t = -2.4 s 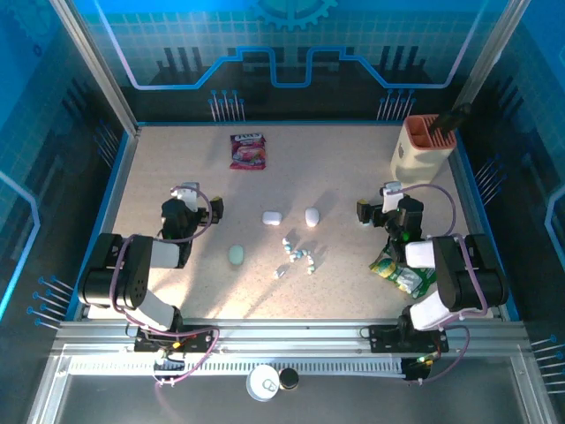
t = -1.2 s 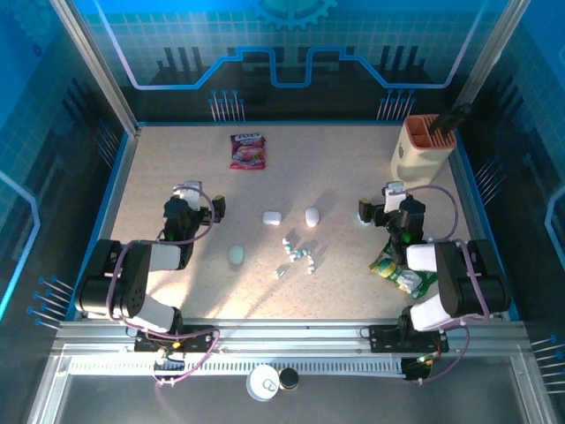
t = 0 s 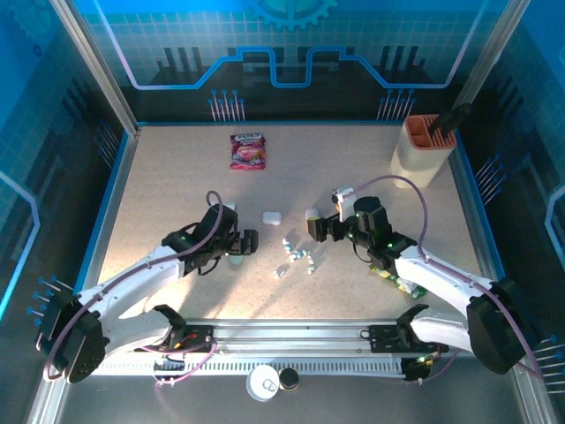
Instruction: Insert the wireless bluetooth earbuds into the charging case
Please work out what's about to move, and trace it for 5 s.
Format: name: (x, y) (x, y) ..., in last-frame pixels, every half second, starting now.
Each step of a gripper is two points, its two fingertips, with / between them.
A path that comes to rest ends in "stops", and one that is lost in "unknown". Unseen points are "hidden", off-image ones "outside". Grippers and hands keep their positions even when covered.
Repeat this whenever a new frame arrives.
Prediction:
mint green charging case: (236, 254) hidden hidden (256, 231) (270, 230) (282, 227) (290, 220) (296, 211) (301, 201) (305, 194) (305, 195)
robot's left gripper: (220, 237)/(251, 238) (225, 255)/(247, 255) (228, 261)/(241, 261) (250, 238)/(261, 241) (282, 232)/(288, 242) (288, 227)/(293, 238) (290, 220)/(297, 239) (297, 194)/(309, 218) (301, 186)/(311, 210) (304, 189)/(311, 210) (305, 190)/(311, 208)
robot's right gripper: (311, 219)/(336, 208) (311, 229)/(336, 221) (309, 227)/(335, 220) (304, 209)/(324, 212) (297, 221)/(307, 227) (294, 228)/(300, 233) (296, 230)/(299, 232) (303, 206)/(304, 208) (310, 198)/(310, 201) stops

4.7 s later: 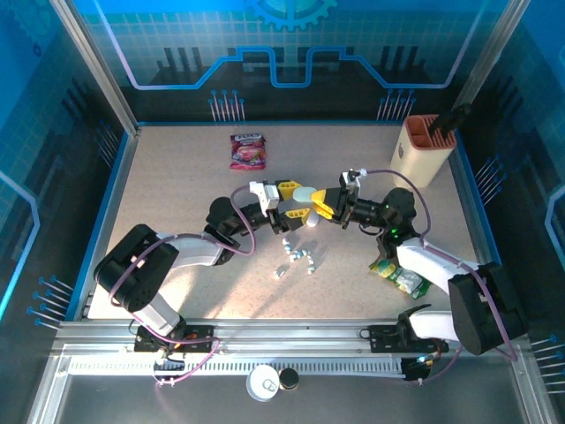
mint green charging case: (305, 194) (305, 196) (306, 198) (303, 209) (301, 213) (300, 214) (299, 213) (299, 209) (299, 206) stops
robot's left gripper: (304, 189)/(311, 209) (306, 193)/(310, 206) (306, 195)/(310, 207) (302, 206)/(304, 219) (302, 212)/(302, 224) (301, 210)/(301, 222) (300, 212)/(300, 224) (300, 212)/(300, 224) (299, 207)/(300, 219) (299, 202)/(300, 219) (298, 202)/(300, 218)
robot's right gripper: (313, 198)/(312, 201) (314, 199)/(313, 202) (318, 196)/(316, 208) (325, 211)/(337, 190) (306, 224)/(313, 189) (307, 218)/(315, 184) (306, 203)/(317, 174) (304, 204)/(311, 182) (303, 198)/(303, 195) (301, 194)/(302, 193) (300, 194)/(300, 193)

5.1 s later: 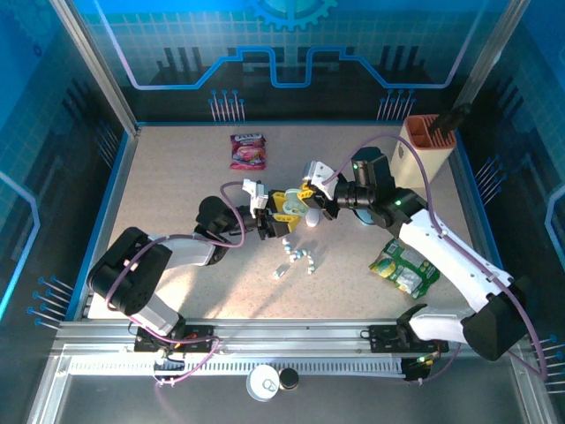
mint green charging case: (296, 204) (297, 203) (289, 195) (282, 188) (280, 188) (278, 190) (275, 189) (263, 181) (250, 171) stops
robot's left gripper: (298, 202)/(300, 218) (299, 204)/(300, 215) (292, 196)/(294, 206) (284, 189)/(287, 199) (281, 187)/(284, 198) (280, 191)/(283, 201) (279, 191)/(282, 202) (262, 179)/(267, 189) (250, 172)/(256, 181) stops
robot's right gripper: (300, 194)/(300, 193) (300, 194)/(300, 192) (310, 199)/(322, 173) (332, 213)/(347, 210) (310, 267)/(324, 270) (307, 271)/(319, 275) (300, 263)/(311, 265) (299, 263)/(313, 259) (304, 271)/(312, 262) stops

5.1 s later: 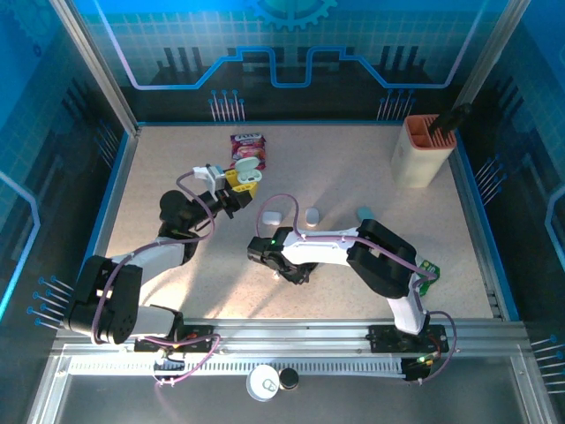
mint green charging case: (249, 171) (261, 181) (272, 191) (280, 199) (285, 205) (289, 209) (290, 207) (290, 202) (284, 184) (277, 177) (263, 176)
first mint green earbud: hidden hidden hidden hidden hidden (292, 214) (293, 212) (294, 208) (290, 187) (283, 180) (269, 179)
robot's left gripper: (249, 173)/(256, 181) (249, 173)/(256, 182) (270, 189)/(275, 199) (283, 202)/(287, 212) (288, 209)/(290, 219) (291, 210)/(293, 221) (291, 209)/(293, 220) (291, 203)/(294, 213) (285, 184)/(290, 195) (277, 177)/(283, 187) (255, 175)/(262, 184)
robot's right gripper: (308, 270)/(312, 265) (312, 254)/(316, 251) (315, 237)/(321, 236) (304, 223)/(308, 223) (296, 211)/(300, 211) (295, 214)/(299, 214) (295, 216)/(302, 215) (307, 217)/(321, 214) (320, 238)/(334, 239) (311, 247)/(325, 241) (307, 254)/(318, 244)

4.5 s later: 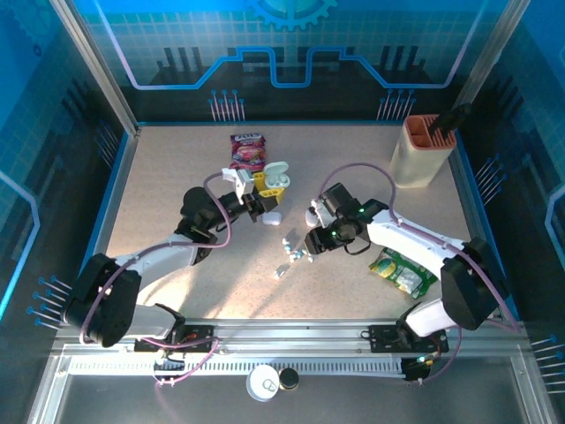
mint green charging case: (277, 177) (263, 176) (253, 177) (251, 179) (251, 180) (251, 180) (251, 180) (246, 178) (242, 176) (242, 178) (252, 184)
first mint green earbud: (283, 180) (269, 179) (259, 180) (257, 183) (257, 184) (257, 184) (257, 184) (253, 182) (248, 179) (249, 182) (258, 187)
robot's left gripper: (277, 177)/(283, 187) (255, 175)/(262, 184) (252, 178)/(260, 186) (250, 180)/(258, 189) (250, 181)/(258, 190) (250, 181)/(258, 190) (250, 181)/(258, 190) (250, 182)/(258, 191) (240, 176)/(248, 184) (242, 180)/(250, 188) (250, 185)/(258, 193)
robot's right gripper: (311, 247)/(325, 241) (307, 254)/(317, 244) (306, 254)/(315, 244) (304, 248)/(311, 239) (303, 253)/(310, 243) (305, 252)/(309, 245) (314, 248)/(322, 240) (316, 243)/(324, 235) (316, 245)/(323, 237) (315, 245)/(320, 239) (314, 243)/(318, 239)

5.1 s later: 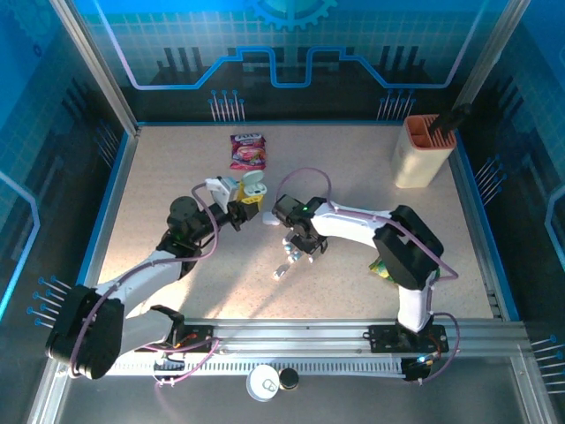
mint green charging case: (254, 185) (272, 189) (285, 190) (290, 190) (290, 190) (290, 190) (292, 194) (294, 193) (297, 187) (302, 183) (310, 180)
first mint green earbud: (260, 188) (278, 193) hidden hidden hidden hidden (298, 200) hidden hidden hidden hidden
robot's left gripper: (254, 186)/(261, 195) (271, 189)/(278, 198) (287, 188)/(294, 198) (291, 187)/(298, 197) (290, 187)/(297, 197) (290, 187)/(297, 197) (293, 195)/(299, 206) (293, 195)/(299, 205) (296, 184)/(302, 195) (300, 180)/(305, 191) (297, 172)/(309, 197)
robot's right gripper: (313, 242)/(316, 238) (315, 211)/(320, 209) (294, 191)/(297, 189) (287, 189)/(289, 188) (284, 192)/(288, 190) (284, 192)/(294, 187) (287, 175)/(296, 170) (291, 191)/(301, 186) (306, 187)/(312, 192) (302, 179)/(302, 187) (308, 179)/(308, 183)

